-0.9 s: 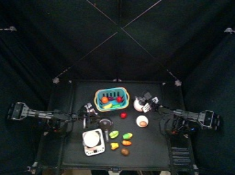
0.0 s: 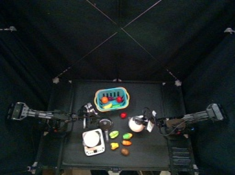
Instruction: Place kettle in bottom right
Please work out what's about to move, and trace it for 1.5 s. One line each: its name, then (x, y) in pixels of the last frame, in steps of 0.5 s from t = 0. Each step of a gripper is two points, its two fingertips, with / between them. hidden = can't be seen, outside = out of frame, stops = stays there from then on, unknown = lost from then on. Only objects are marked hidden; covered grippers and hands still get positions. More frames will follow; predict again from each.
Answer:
white kettle: (137, 124) (143, 139) (143, 141) (142, 139)
robot's right gripper: (139, 120)/(140, 117) (144, 139)/(144, 135) (144, 140)/(145, 135) (144, 141)/(145, 133)

